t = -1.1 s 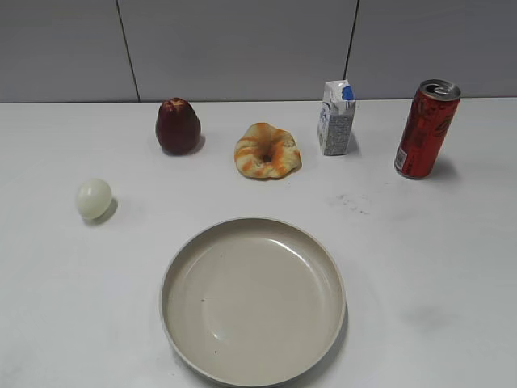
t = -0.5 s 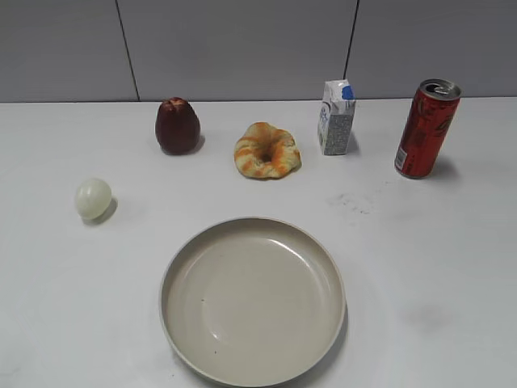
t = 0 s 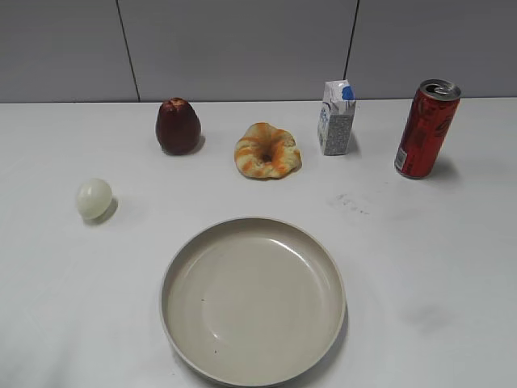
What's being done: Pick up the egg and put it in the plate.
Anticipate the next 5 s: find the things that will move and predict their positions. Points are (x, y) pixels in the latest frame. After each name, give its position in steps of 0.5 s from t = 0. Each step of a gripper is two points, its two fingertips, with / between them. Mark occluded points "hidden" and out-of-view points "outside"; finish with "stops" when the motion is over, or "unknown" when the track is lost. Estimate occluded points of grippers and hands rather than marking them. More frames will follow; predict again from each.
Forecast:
white egg: (94, 199) (94, 199) (94, 199) (92, 197) (89, 195) (86, 194) (83, 193) hidden hidden (271, 287) (267, 285)
robot's left gripper: outside outside/(40, 115) (72, 187)/(111, 197) (72, 179)/(110, 188) (73, 179)/(110, 188) (76, 196)/(107, 203) (90, 187)/(118, 196) (236, 228)/(259, 253) (245, 261)/(270, 286) (229, 246)/(268, 281) (69, 198)/(110, 211)

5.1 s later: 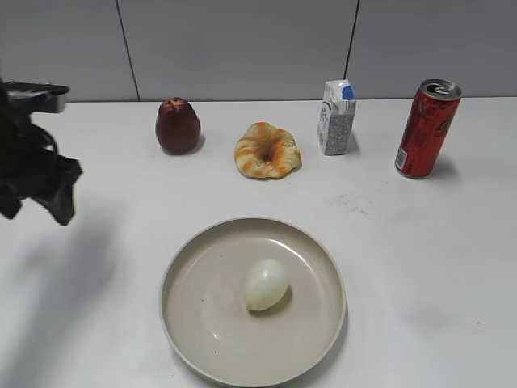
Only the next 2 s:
robot's left gripper: (34, 203)/(76, 214) outside outside outside outside

